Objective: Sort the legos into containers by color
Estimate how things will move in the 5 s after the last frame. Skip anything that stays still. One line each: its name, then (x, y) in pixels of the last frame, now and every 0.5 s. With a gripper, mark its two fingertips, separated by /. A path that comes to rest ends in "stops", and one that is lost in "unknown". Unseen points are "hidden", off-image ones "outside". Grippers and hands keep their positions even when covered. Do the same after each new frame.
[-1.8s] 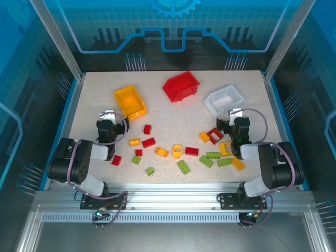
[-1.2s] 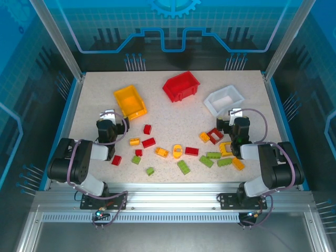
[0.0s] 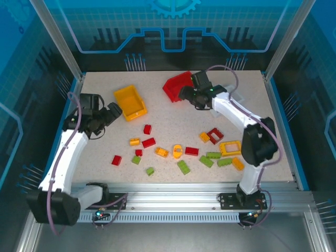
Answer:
red plastic bin: (181, 87) (181, 87) (180, 88) (177, 98) (175, 105) (178, 106) stops
yellow plastic bin: (130, 103) (130, 103) (130, 103) (132, 103) (137, 104) (145, 106) (149, 106) stops
white plastic bin: (224, 101) (224, 101) (224, 101) (224, 101) (224, 101) (224, 101) (224, 101) (213, 104) (207, 105) stops
robot's left gripper: (103, 124)/(118, 112) (110, 120)/(121, 110) (110, 121)/(121, 112) (113, 111)/(120, 106) (127, 109)/(131, 108) (133, 110)/(135, 109) (133, 108)/(142, 107) (128, 103)/(138, 101) (143, 124)/(152, 122) (174, 142)/(183, 144) (192, 153)/(201, 158)
robot's right gripper: (183, 96)/(195, 102) (181, 91)/(190, 99) (184, 92)/(187, 94) (181, 102)/(183, 102) (183, 104)/(189, 104) (222, 100)/(233, 105) (226, 105)/(235, 111) (222, 105)/(224, 105) (213, 106)/(219, 106) (239, 119)/(247, 124) (233, 148)/(237, 153)

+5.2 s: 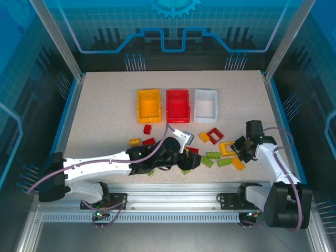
yellow lego window frame: (231, 148) (231, 148) (230, 146) (221, 103) (207, 103) (203, 105) stops
robot's left gripper: (191, 153)/(201, 158) (192, 153)/(201, 158) (191, 152)/(200, 157) (179, 124)/(191, 127) (177, 112)/(189, 112) (178, 118)/(191, 119) (186, 129)/(197, 131) (206, 129)/(214, 133) (208, 130)/(215, 134) (210, 130)/(213, 132) (212, 131)/(212, 131)
robot's right gripper: (233, 149)/(237, 154) (235, 149)/(238, 154) (235, 149)/(236, 150) (229, 101)/(229, 102) (211, 101)/(212, 101) (206, 102)/(208, 102) (208, 94)/(215, 94) (229, 119)/(239, 122) (234, 142)/(243, 147) (232, 145)/(240, 151) (232, 145)/(241, 150)

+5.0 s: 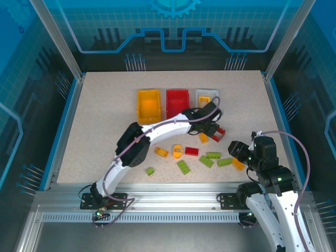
red lego window frame: (217, 133) (157, 91) (150, 99) (152, 102) (151, 107) stops
long green lego brick: (225, 162) (225, 162) (225, 162) (225, 162) (225, 162) (225, 162) (225, 162) (215, 151) (197, 130) (178, 110) (175, 107)
robot's left gripper: (211, 128)/(211, 128) (152, 90)/(152, 90) (144, 98)/(144, 98) (145, 101)/(145, 101) (144, 102)/(149, 101) (169, 110)/(181, 112) (185, 142)/(195, 148) (180, 135)/(190, 141) (141, 115)/(154, 112) (139, 124)/(151, 121) (138, 124)/(150, 122)
robot's right gripper: (232, 145)/(241, 149) (192, 136)/(202, 133) (171, 125)/(182, 123) (173, 125)/(184, 124) (195, 130)/(207, 132) (226, 152)/(234, 162) (224, 158)/(228, 166) (227, 154)/(228, 156) (181, 104)/(183, 104) (173, 103)/(175, 103) (173, 104)/(180, 104)

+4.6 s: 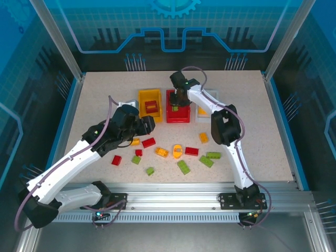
small red lego brick: (117, 160) (117, 160) (117, 160) (117, 160) (117, 160) (121, 161) (124, 161) (125, 162) hidden (152, 103) (151, 105)
robot's left gripper: (139, 123)/(151, 121) (138, 125)/(150, 123) (116, 148)/(130, 141) (108, 161)/(122, 150) (109, 158)/(124, 148) (118, 156)/(129, 149) (121, 162)/(132, 156) (122, 163)/(128, 160) (130, 134)/(136, 131) (148, 101)/(153, 99) (147, 101)/(155, 99)
robot's right gripper: (173, 104)/(177, 105) (174, 102)/(181, 102) (163, 131)/(173, 127) (152, 157)/(161, 150) (151, 157)/(161, 150) (151, 156)/(161, 149) (152, 155)/(162, 148) (154, 156)/(164, 149) (163, 137)/(178, 131) (166, 118)/(181, 116) (170, 119)/(185, 117)

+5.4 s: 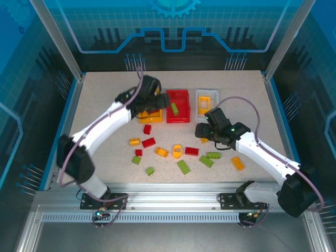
long yellow lego brick: (238, 163) (238, 163) (238, 163) (238, 163) (228, 143) (214, 114) hidden hidden hidden hidden hidden
robot's left gripper: (155, 103)/(166, 101) (190, 152)/(201, 156) (196, 151)/(206, 155) (198, 151)/(208, 155) (181, 132)/(193, 134) (171, 113)/(183, 113) (172, 114)/(184, 114) (169, 119)/(181, 118) (150, 134)/(162, 132) (131, 158)/(144, 155) (130, 159)/(144, 158)
robot's right gripper: (200, 130)/(214, 133) (229, 153)/(244, 165) (231, 155)/(241, 170) (233, 159)/(240, 169) (217, 130)/(226, 136) (201, 98)/(210, 103) (201, 97)/(210, 107) (200, 88)/(209, 98) (194, 107)/(206, 111) (172, 160)/(183, 154) (168, 163)/(179, 157)

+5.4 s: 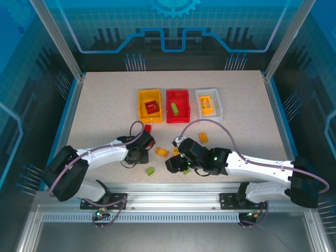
small yellow lego brick: (203, 138) (203, 138) (203, 138) (203, 138) (203, 138) (203, 138) (203, 133) (205, 112) (206, 100) (207, 101) (208, 103)
robot's left gripper: (136, 160)/(144, 159) (145, 153)/(151, 153) (173, 108)/(178, 107) (174, 101)/(182, 100) (169, 97)/(178, 96) (168, 145)/(178, 146) (169, 147)/(178, 148) (177, 136)/(187, 137) (179, 134)/(190, 135) (169, 135)/(181, 135) (137, 141)/(151, 138)
robot's right gripper: (168, 163)/(180, 156) (174, 150)/(188, 145) (191, 119)/(208, 122) (190, 118)/(206, 120) (194, 126)/(210, 128) (197, 140)/(210, 138) (201, 139)/(206, 138) (210, 106)/(215, 106) (206, 99)/(213, 98) (206, 93)/(216, 93) (181, 147)/(192, 141)

